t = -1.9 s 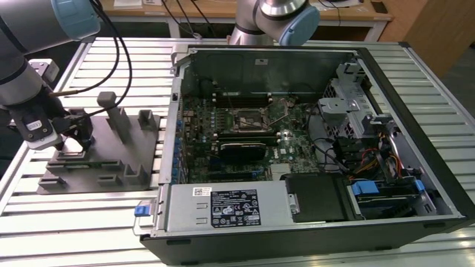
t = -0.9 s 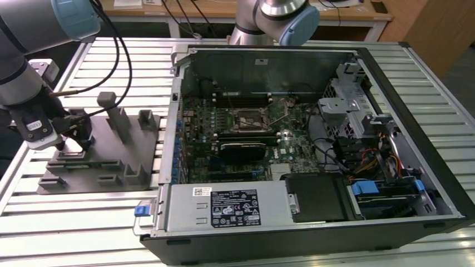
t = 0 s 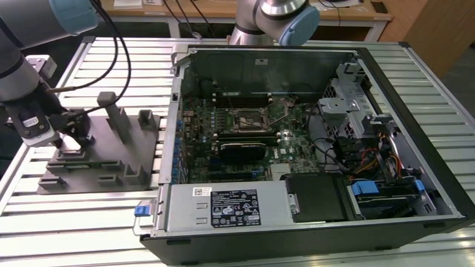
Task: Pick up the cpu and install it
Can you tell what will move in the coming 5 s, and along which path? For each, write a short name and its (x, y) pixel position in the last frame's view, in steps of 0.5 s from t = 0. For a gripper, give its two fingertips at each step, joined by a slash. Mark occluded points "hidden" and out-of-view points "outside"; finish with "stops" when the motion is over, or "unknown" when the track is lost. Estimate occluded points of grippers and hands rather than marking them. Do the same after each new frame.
silver CPU chip: (71, 144) (69, 141) (66, 137) (62, 133) (59, 129) (54, 124) (50, 119) (46, 114) (42, 109) (35, 101) (28, 93)
gripper: (85, 144)/(64, 145) (83, 141)/(62, 142) (80, 138)/(59, 139) (78, 134)/(56, 135) (74, 130)/(52, 131) (71, 126)/(49, 127) (68, 121)/(44, 122) (63, 116)/(39, 116) (59, 109)/(34, 110) (54, 102)/(28, 103) (49, 95)/(22, 96)

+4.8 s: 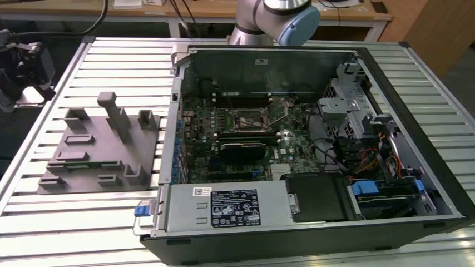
silver CPU chip: (31, 96) (24, 88) (18, 80) (14, 74) (13, 71) (15, 71) (22, 71) (29, 71) (36, 71) (43, 71) (51, 71)
gripper: (51, 98)/(25, 99) (45, 90)/(18, 90) (39, 81)/(11, 82) (34, 73)/(5, 74) (33, 72)/(4, 73) (37, 72)/(8, 73) (44, 72)/(15, 73) (51, 72)/(22, 73) (57, 72)/(29, 73) (64, 72)/(36, 73) (72, 72)/(43, 73)

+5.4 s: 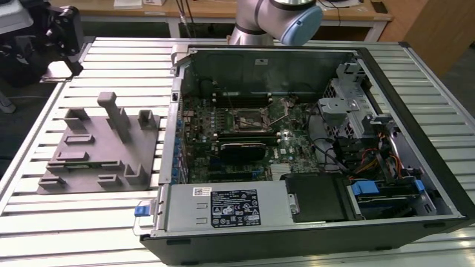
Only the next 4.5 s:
silver CPU chip: (57, 71) (65, 71) (73, 71) (81, 71) (90, 71) (100, 71) (111, 71) (122, 71) (134, 71) (143, 71)
gripper: (78, 72)/(50, 73) (85, 72)/(57, 73) (92, 72)/(64, 73) (99, 72)/(71, 73) (108, 72)/(80, 73) (118, 72)/(90, 73) (128, 72)/(100, 73) (140, 72)/(113, 73) (152, 72)/(125, 73) (163, 72)/(136, 73)

